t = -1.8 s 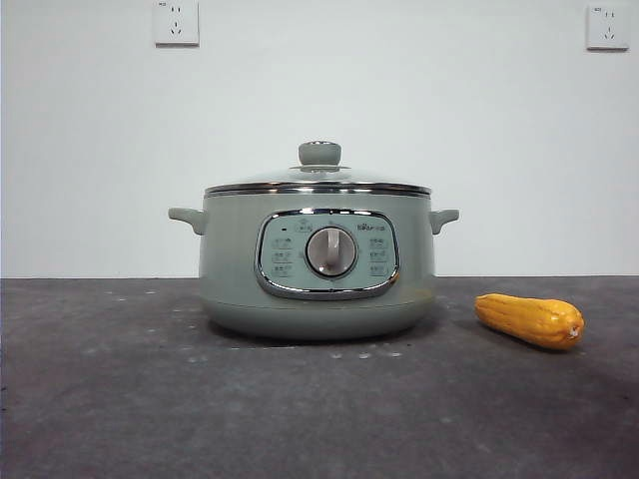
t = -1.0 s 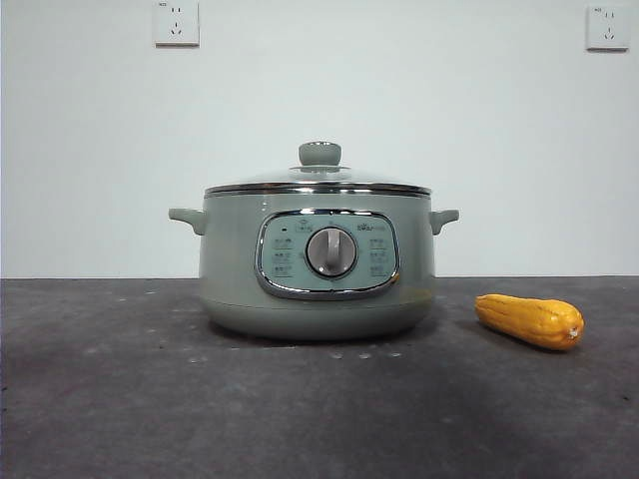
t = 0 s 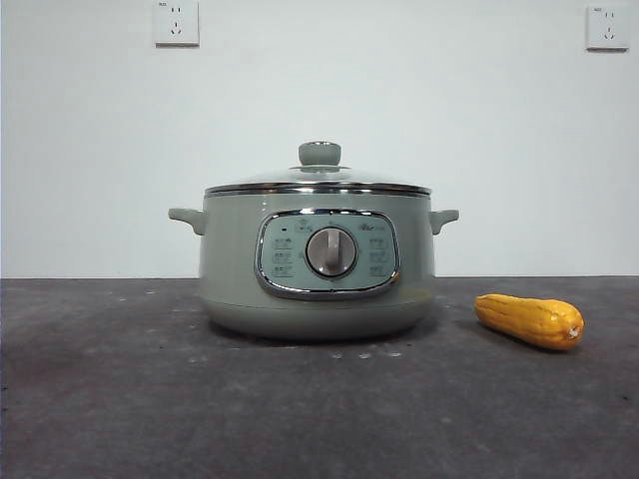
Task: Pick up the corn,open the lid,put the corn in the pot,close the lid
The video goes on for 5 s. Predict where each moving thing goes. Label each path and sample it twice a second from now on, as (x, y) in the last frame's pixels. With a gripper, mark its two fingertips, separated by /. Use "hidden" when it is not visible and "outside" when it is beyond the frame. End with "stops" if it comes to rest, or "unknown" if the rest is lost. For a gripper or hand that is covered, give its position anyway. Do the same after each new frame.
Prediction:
yellow corn cob: (529, 321) (529, 321) (529, 321) (529, 321) (529, 321) (527, 321) (547, 210) (580, 77) (597, 15) hidden hidden
left gripper: outside outside outside outside outside outside outside outside (230, 63)/(291, 45) (287, 142)/(347, 125) (300, 165)/(344, 159)
right gripper: outside outside (584, 46)/(637, 65) (536, 192)/(611, 204) (505, 307)/(584, 307) (512, 326)/(562, 318) (536, 214)/(579, 205) (590, 71)/(618, 66) (623, 3)/(637, 0) outside outside

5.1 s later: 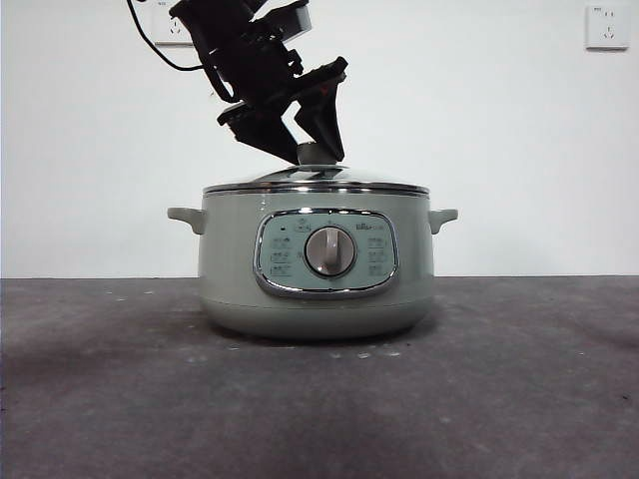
yellow corn cob: hidden hidden hidden (564, 2) (417, 27) (330, 177) hidden hidden hidden hidden hidden
glass pot lid with green knob: (318, 176) (317, 174) (298, 97) (190, 2) (103, 10) (39, 1) (38, 0) (44, 0) (65, 2) (154, 23) (259, 72)
left gripper: (301, 165)/(341, 160) (301, 164)/(342, 158) (278, 74)/(322, 67) outside outside outside outside outside outside outside (229, 42)/(285, 32)
right gripper: outside outside outside outside (405, 22)/(445, 34) (321, 181)/(354, 181) (305, 242)/(338, 241) (287, 243)/(351, 249) (285, 75)/(343, 99) outside outside

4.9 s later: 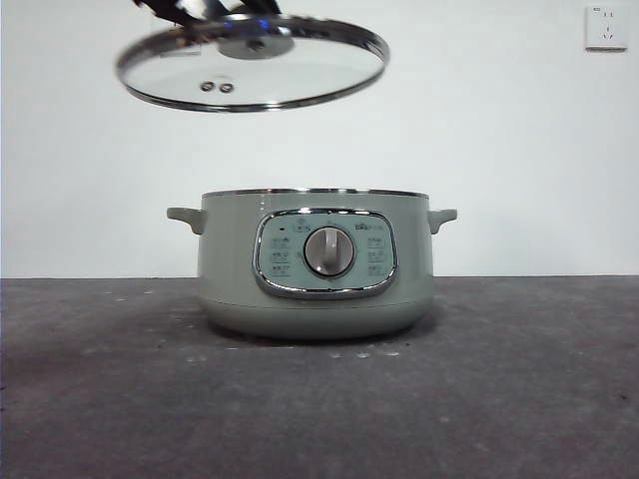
glass pot lid with green knob: (253, 62) (303, 147) (315, 172) stops
left gripper: (222, 30)/(280, 20) (283, 126)/(326, 118) (298, 161)/(339, 156) (300, 165)/(341, 160) (300, 165)/(342, 159) (298, 164)/(345, 152) (247, 61)/(306, 35) outside outside outside outside

